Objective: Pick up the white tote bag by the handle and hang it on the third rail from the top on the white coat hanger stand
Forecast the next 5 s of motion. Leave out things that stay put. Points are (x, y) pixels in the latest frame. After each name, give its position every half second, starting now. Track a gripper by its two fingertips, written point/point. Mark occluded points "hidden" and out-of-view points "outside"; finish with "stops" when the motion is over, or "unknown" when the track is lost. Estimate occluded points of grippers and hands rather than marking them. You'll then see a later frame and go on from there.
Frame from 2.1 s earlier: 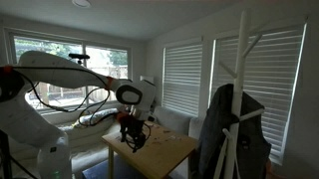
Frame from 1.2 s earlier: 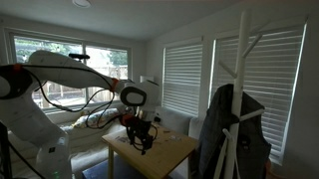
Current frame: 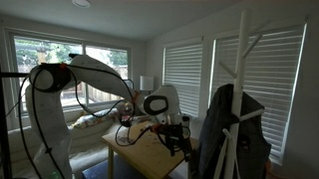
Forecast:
gripper: (187, 161)/(174, 156) (200, 162)/(190, 155) (214, 165)/(207, 157) (224, 161)/(217, 155) (227, 160)/(220, 153) (226, 160)/(222, 156) (224, 157)/(224, 157) (229, 151)/(228, 151) (225, 143)/(225, 143) (226, 138)/(226, 138) (224, 132)/(224, 132)

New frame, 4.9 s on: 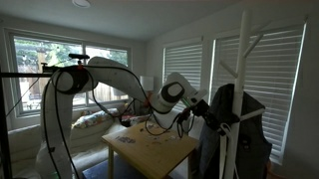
white tote bag: (227, 156) (220, 157) (213, 158) (210, 159) (206, 160) (203, 160) (201, 156) (199, 153) (203, 151) (208, 149) (208, 147)
gripper: (225, 135)/(225, 135) (222, 122)/(222, 121) (215, 103)/(215, 103) (216, 106)/(216, 106) (216, 98)/(216, 98) (209, 83)/(209, 83) (207, 66)/(207, 66) (207, 56)/(207, 56) (211, 54)/(211, 54) (215, 53)/(215, 53) (217, 51)/(217, 51)

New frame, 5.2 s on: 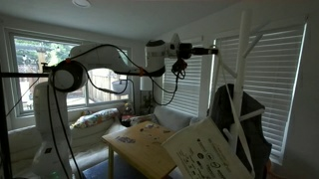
gripper: (218, 51)/(218, 51) (219, 54)/(219, 54) (217, 56)/(217, 56) (216, 56)/(216, 56) (214, 50)/(214, 50) (216, 51)/(216, 51) (218, 54)/(218, 54) (219, 58)/(219, 58) (221, 58)/(221, 58) stops

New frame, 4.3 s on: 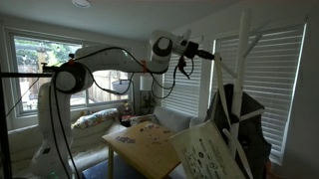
white tote bag: (209, 149) (209, 149) (209, 149) (210, 152) (210, 153) (209, 153) (209, 153) (208, 154) (212, 159) stops
gripper: (221, 60)/(221, 60) (220, 61)/(220, 61) (222, 59)/(221, 59) (226, 62)/(225, 62) (228, 60)/(223, 58) (223, 61)/(214, 57) (218, 60)/(210, 55) (219, 64)/(212, 58) (219, 68)/(213, 61) (217, 72)/(212, 65) (217, 68)/(211, 63)

